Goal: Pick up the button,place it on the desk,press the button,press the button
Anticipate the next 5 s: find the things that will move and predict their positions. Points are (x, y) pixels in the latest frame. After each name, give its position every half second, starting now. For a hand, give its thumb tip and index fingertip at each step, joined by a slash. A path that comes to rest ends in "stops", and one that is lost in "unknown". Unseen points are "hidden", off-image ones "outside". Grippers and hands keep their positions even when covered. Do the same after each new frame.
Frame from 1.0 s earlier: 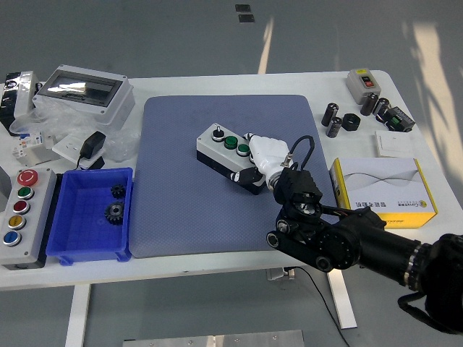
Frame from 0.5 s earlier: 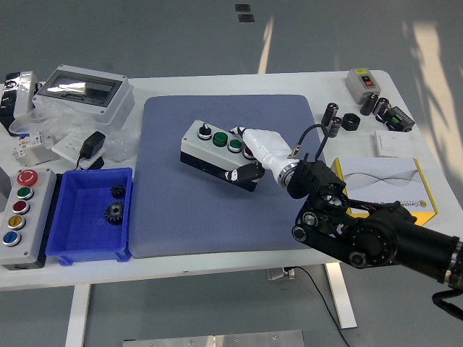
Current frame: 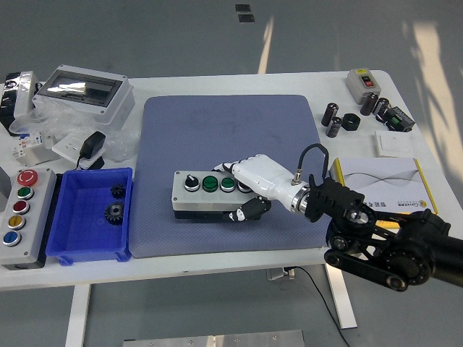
grey four-button control box: (216, 195) (229, 195) stops
white and black robot hand: (225, 216)/(214, 170) (237, 215)/(227, 171) (242, 213)/(229, 170) (239, 211)/(225, 170) (237, 209)/(224, 167) (245, 200)/(229, 154) (262, 187)/(244, 144) (274, 189)/(259, 162) (273, 182)/(260, 174) (271, 184)/(260, 179) (260, 173)/(246, 170)

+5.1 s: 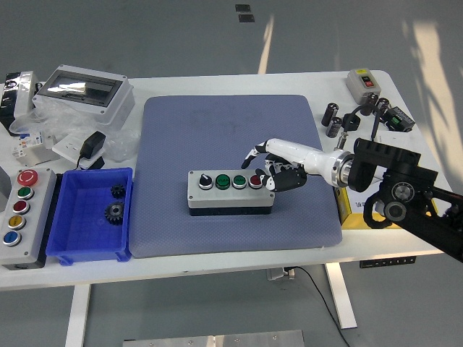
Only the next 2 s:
white and black robot hand: (258, 171)/(242, 168) (283, 153)/(270, 148) (322, 165)/(311, 164) (337, 163)/(317, 153) (342, 166)/(322, 152)

